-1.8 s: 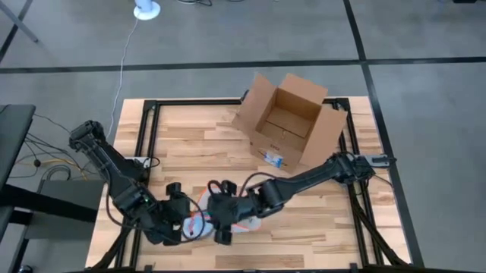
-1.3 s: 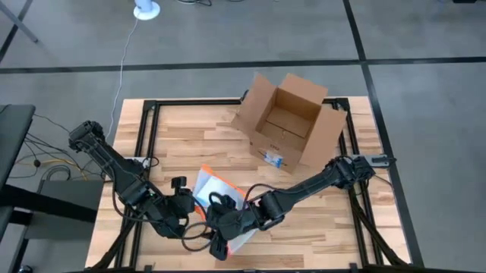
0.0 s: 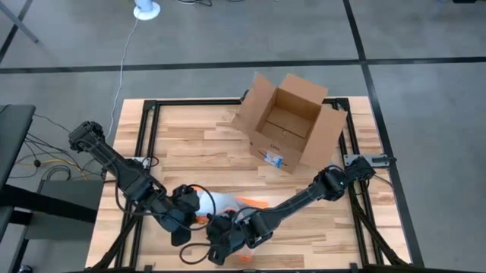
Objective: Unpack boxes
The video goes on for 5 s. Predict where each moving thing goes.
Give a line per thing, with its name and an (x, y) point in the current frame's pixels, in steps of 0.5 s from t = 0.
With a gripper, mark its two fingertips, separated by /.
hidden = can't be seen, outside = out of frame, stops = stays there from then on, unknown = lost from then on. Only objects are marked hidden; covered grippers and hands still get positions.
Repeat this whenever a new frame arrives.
clear zip pouch with orange trim: (229, 220) (226, 218) (222, 216) (223, 218) (224, 219) (224, 220) (224, 218) (222, 215) (218, 213) (196, 182) (188, 171)
left gripper: (204, 210)/(204, 206) (202, 211)/(203, 207) (200, 212)/(201, 208) (195, 212)/(196, 208) (190, 213)/(191, 209) (187, 213)/(187, 209) (185, 212)/(186, 209) (186, 209)/(187, 204) (201, 207)/(205, 196) (190, 186)/(196, 176) (188, 179)/(194, 170)
right gripper: (211, 222)/(213, 219) (209, 223)/(211, 220) (207, 224)/(209, 221) (217, 231)/(220, 227) (228, 237)/(230, 233) (242, 244)/(244, 240) (261, 251)/(263, 247) (246, 234)/(248, 230) (240, 227)/(242, 223) (218, 188)/(218, 184) (222, 177)/(223, 166)

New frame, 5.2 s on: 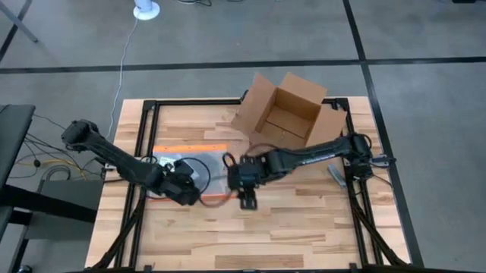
clear zip pouch with orange trim: (188, 171) (187, 152) (187, 144) stops
brown cardboard box: (289, 125) (289, 125) (289, 125) (289, 125) (291, 129) (280, 149) (274, 189) (269, 197) (273, 161) (288, 149) (288, 145)
left gripper: (188, 180)/(194, 171) (198, 156)/(203, 147) (227, 143)/(230, 132) (257, 140)/(259, 126) (263, 144)/(264, 137) (256, 135)/(257, 132) (247, 161)/(247, 158) (245, 165)/(245, 162) (253, 133)/(254, 131) (257, 124)/(258, 121) (257, 122)/(258, 120)
right gripper: (229, 184)/(229, 169) (237, 183)/(237, 167) (260, 172)/(263, 156) (284, 180)/(287, 166) (296, 188)/(302, 175) (310, 205)/(316, 191) (325, 218)/(329, 206) (338, 221)/(340, 209) (334, 209)/(337, 198) (314, 201)/(320, 191) (302, 200)/(307, 190)

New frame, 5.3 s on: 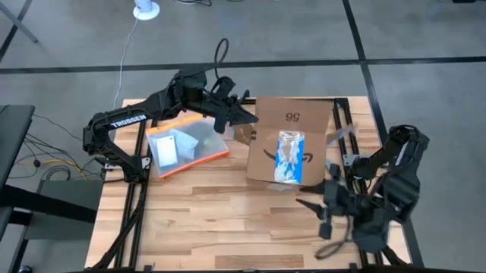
brown cardboard box: (289, 143) (293, 163) (295, 183) (289, 199) (288, 202) (276, 198) (260, 190) (254, 187) stops
left gripper: (257, 121)/(258, 119) (253, 151)/(254, 149) (246, 174)/(248, 170) (232, 169)/(238, 160) (248, 169)/(252, 162) (250, 168)/(254, 164) (226, 160)/(229, 156) (212, 153)/(214, 150) (207, 150)/(209, 147) (201, 146)/(204, 143) (226, 167)/(229, 164)
right gripper: (295, 199)/(299, 190) (286, 173)/(290, 162) (276, 156)/(281, 143) (269, 172)/(272, 155) (287, 181)/(289, 165) (306, 200)/(308, 185) (303, 196)/(306, 182) (300, 183)/(305, 170) (305, 174)/(311, 164) (309, 165)/(317, 158) (309, 165)/(317, 158)

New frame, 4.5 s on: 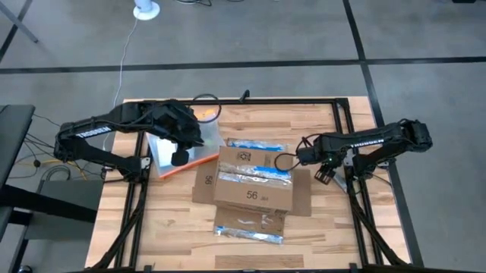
brown cardboard box: (252, 187) (252, 187) (234, 189) (229, 190) stops
grey utility knife: (333, 172) (333, 172) (334, 175) (336, 178) (339, 179) (336, 178) (333, 176) (332, 175) (328, 179) (313, 182) (284, 165)
left gripper: (201, 146)/(204, 143) (226, 167)/(229, 164) (207, 163)/(210, 160) (199, 159)/(202, 156) (199, 159)/(202, 156) (199, 159)/(202, 156) (199, 159)/(202, 156) (198, 160)/(201, 157) (198, 160)/(201, 157) (200, 160)/(203, 157) (212, 160)/(216, 155)
right gripper: (309, 165)/(317, 158) (309, 165)/(317, 158) (312, 167)/(322, 159) (319, 170)/(330, 162) (327, 175)/(339, 166) (323, 175)/(335, 167) (321, 173)/(332, 165) (321, 171)/(330, 165) (318, 175)/(323, 170) (304, 177)/(309, 171) (278, 160)/(282, 152)

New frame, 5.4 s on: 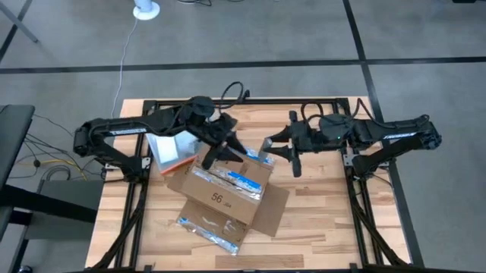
grey utility knife: (264, 149) (265, 155) (261, 149) (260, 145) (248, 139) (243, 138) (243, 142) (243, 148) stops
left gripper: (243, 162)/(248, 154) (257, 162)/(263, 155) (257, 163)/(260, 149) (259, 159)/(258, 149) (245, 149)/(244, 141) (238, 148)/(238, 140) (235, 152)/(235, 144) stops
right gripper: (264, 150)/(266, 139) (265, 155)/(267, 144) (262, 149)/(264, 138) (262, 144)/(264, 135) (270, 144)/(271, 135) (252, 145)/(254, 134) (242, 148)/(243, 137) (235, 151)/(235, 141) stops

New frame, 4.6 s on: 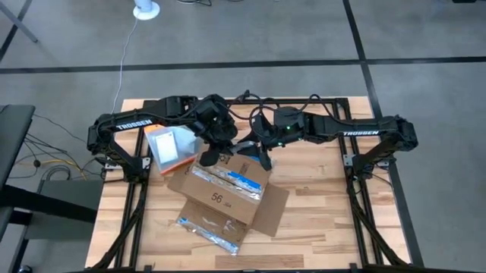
brown cardboard box: (227, 193) (227, 193) (227, 193) (227, 193) (227, 193) (227, 193) (228, 193) (235, 193) stops
grey utility knife: (243, 147) (243, 146) (242, 146) (245, 152) (247, 159) (249, 166) (233, 160) (231, 161) (231, 163) (230, 168) (226, 171)
left gripper: (232, 155)/(233, 147) (233, 155)/(234, 146) (234, 154)/(234, 146) (223, 157)/(224, 150) (211, 159)/(213, 154) (200, 162)/(203, 159) (187, 170)/(190, 166) (191, 175)/(194, 171) (197, 176)/(200, 172) (203, 175)/(206, 172) (204, 176)/(207, 172)
right gripper: (237, 152)/(238, 143) (237, 152)/(237, 143) (236, 152)/(237, 143) (239, 158)/(239, 149) (241, 164)/(242, 156) (244, 171)/(245, 163) (228, 163)/(229, 157) (228, 164)/(229, 158) (229, 166)/(230, 160) (229, 171)/(230, 164) (225, 174)/(226, 168)

